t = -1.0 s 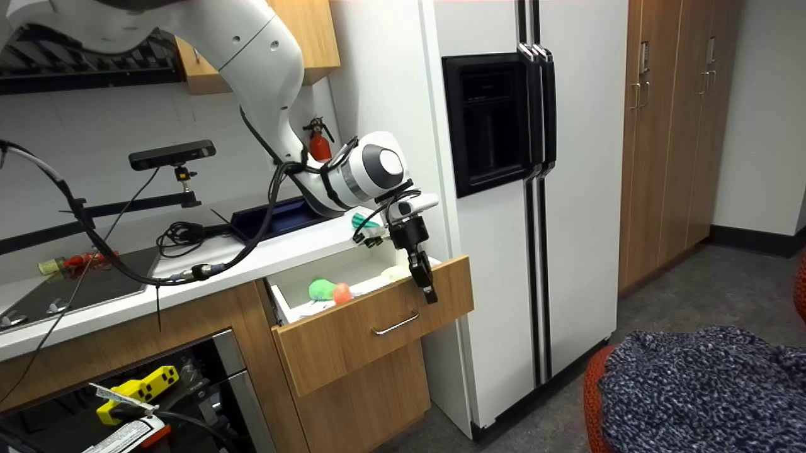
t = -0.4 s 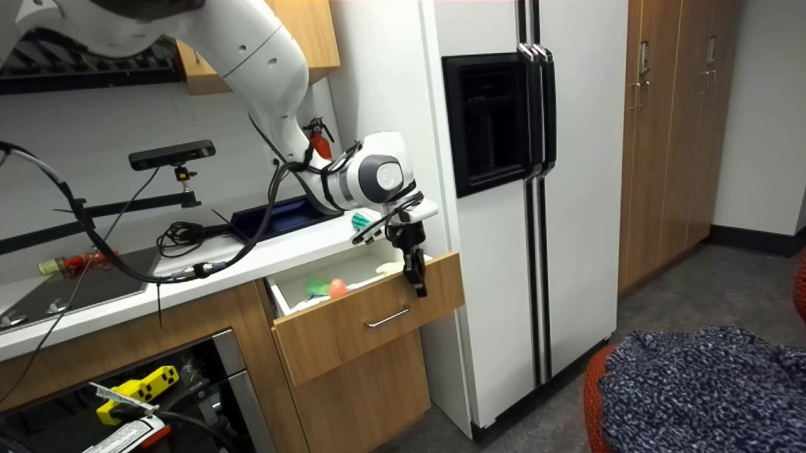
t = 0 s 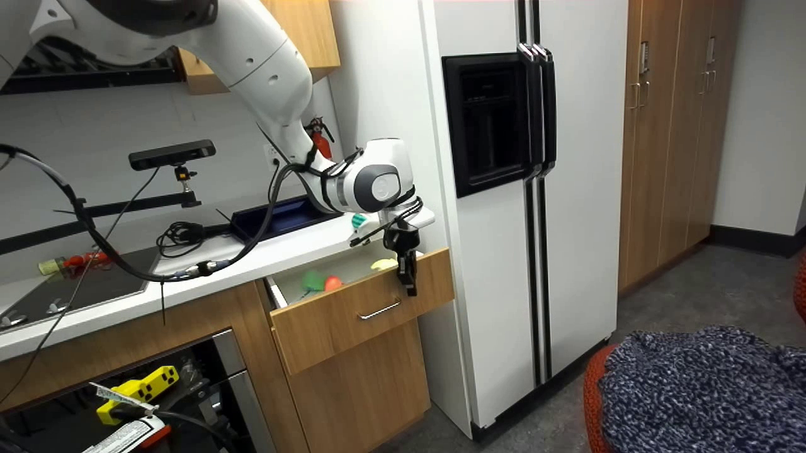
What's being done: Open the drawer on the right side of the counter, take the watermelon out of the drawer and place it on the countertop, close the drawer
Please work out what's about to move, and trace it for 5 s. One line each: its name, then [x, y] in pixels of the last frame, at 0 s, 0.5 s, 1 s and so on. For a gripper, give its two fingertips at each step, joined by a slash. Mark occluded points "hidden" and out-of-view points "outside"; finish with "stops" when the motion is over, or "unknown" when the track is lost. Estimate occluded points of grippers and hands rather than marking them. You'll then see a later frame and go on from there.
wooden drawer with metal handle: [359, 302] [352, 295] [344, 288] [341, 286] stops
gripper: [412, 295]/[412, 294] [401, 282]/[401, 282] [390, 272]/[390, 272] [380, 261]/[380, 260] [381, 252]/[381, 252] [384, 244]/[384, 244] [384, 236]/[384, 236] [381, 217]/[381, 217] [393, 194]/[383, 197] [394, 171]/[369, 179] [386, 162]/[359, 167]

